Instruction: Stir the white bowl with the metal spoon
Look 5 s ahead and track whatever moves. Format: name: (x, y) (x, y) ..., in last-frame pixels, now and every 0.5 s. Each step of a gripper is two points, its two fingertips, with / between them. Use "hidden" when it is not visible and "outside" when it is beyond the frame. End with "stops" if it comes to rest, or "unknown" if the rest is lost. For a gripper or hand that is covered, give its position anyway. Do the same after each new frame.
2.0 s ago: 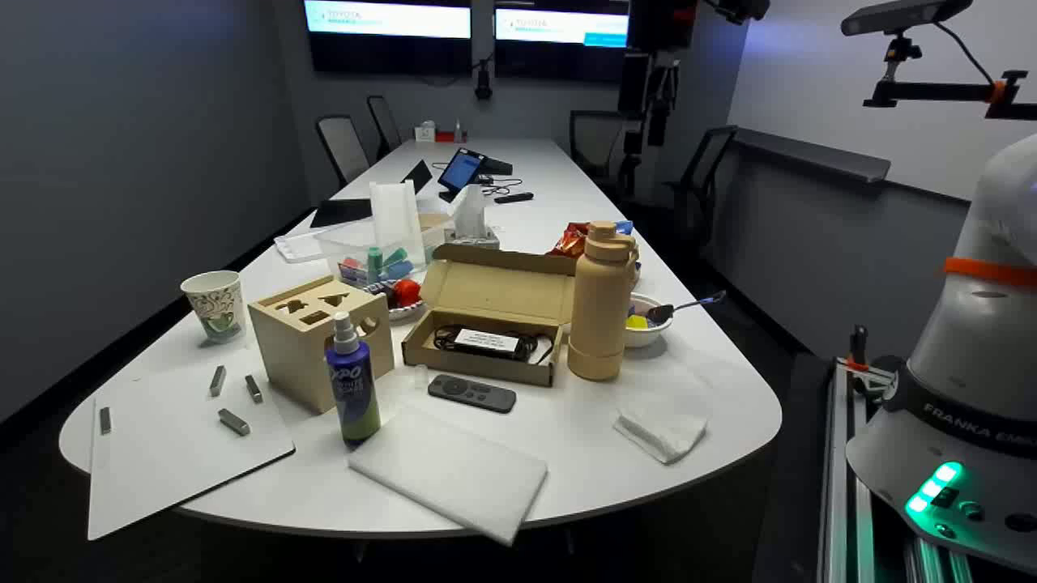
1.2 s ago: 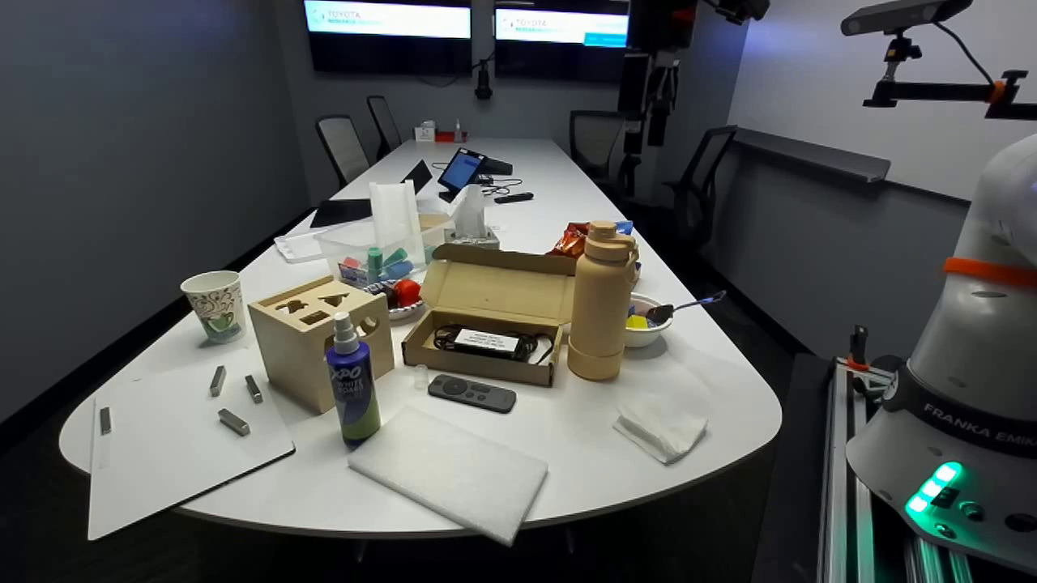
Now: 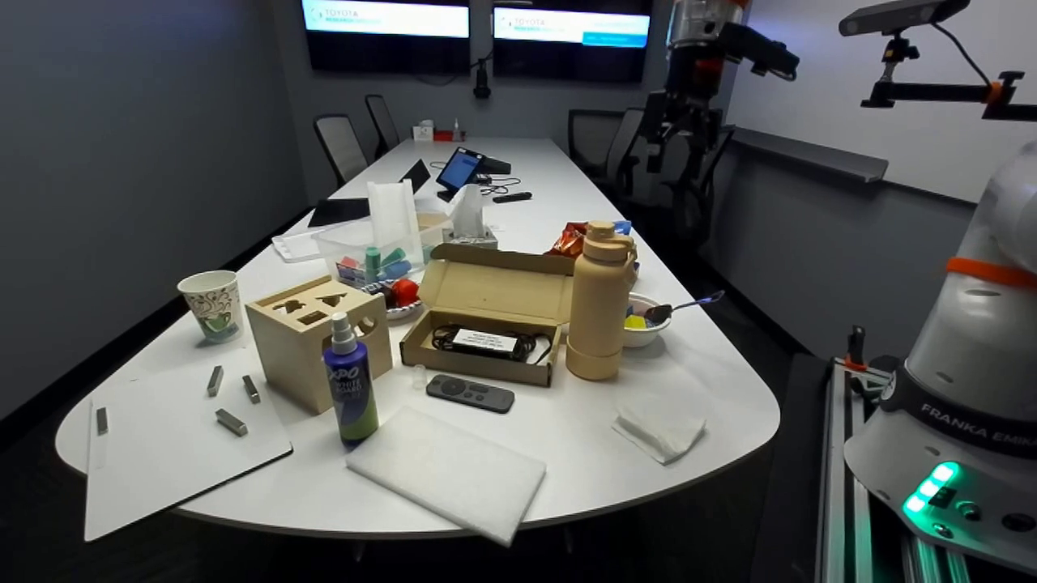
white bowl: (637, 321) (637, 321) (637, 321) (637, 321) (637, 321) (637, 321) (637, 321) (637, 321) (640, 319) (653, 314) (658, 310)
gripper: (692, 181)/(657, 177) (701, 254)/(658, 244) (698, 253)/(653, 243) (731, 269)/(682, 264) (750, 284)/(697, 280) (732, 294)/(681, 285) (736, 303)/(685, 290) (732, 310)/(683, 295) (719, 312)/(690, 303) (706, 308)/(699, 306) (696, 301)/(694, 300)

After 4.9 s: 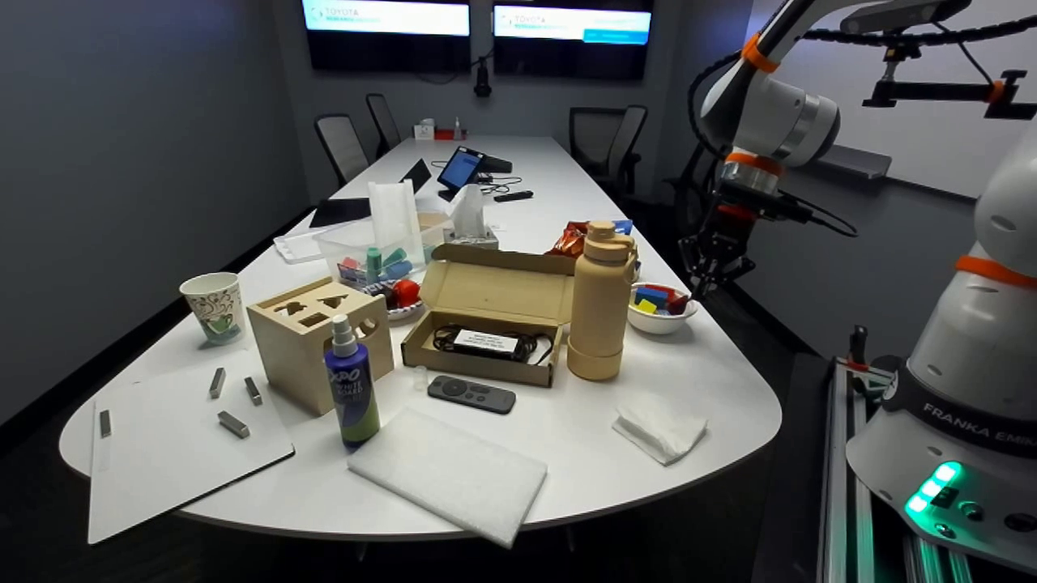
metal spoon: (693, 296) (679, 281) (666, 278) (663, 284) (661, 284) (656, 286) stops
blue block: (651, 298) (643, 296) (637, 303) (634, 309) (635, 308) (630, 308) (631, 305) (635, 302) (638, 298) (640, 301) (639, 293)
red block: (658, 293) (647, 288) (640, 294) (640, 300) (643, 301) (639, 303) (643, 304) (648, 305) (654, 306) (661, 312) (661, 297)
gripper: (698, 303)/(696, 302) (687, 288)/(685, 287) (674, 274)/(672, 273) (672, 283)/(669, 282) (671, 285)/(669, 285) (659, 283)/(657, 282) (675, 287)/(673, 286) (669, 288)/(667, 287) (651, 285)/(649, 284) stops

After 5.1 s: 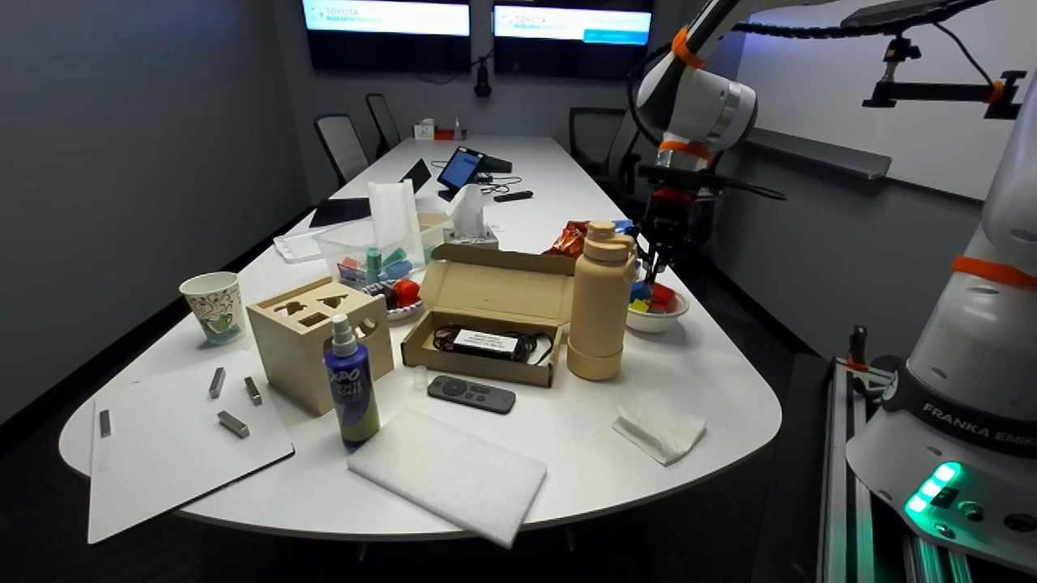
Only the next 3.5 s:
metal spoon: (650, 285) (646, 287) (643, 288) (641, 291) (645, 296) (649, 301) (653, 308) (659, 322)
white bowl: (651, 309) (643, 312) (635, 314) stops
yellow block: (638, 306) (630, 309) (622, 312) (616, 314) stops
red block: (661, 295) (654, 299) (647, 304) stops
gripper: (652, 286)/(650, 286) (632, 279)/(630, 278) (641, 282)/(639, 282) (651, 291)/(649, 290) (662, 302)/(660, 301) (664, 306)/(662, 305) (668, 310)/(657, 305) (680, 309)/(646, 293)

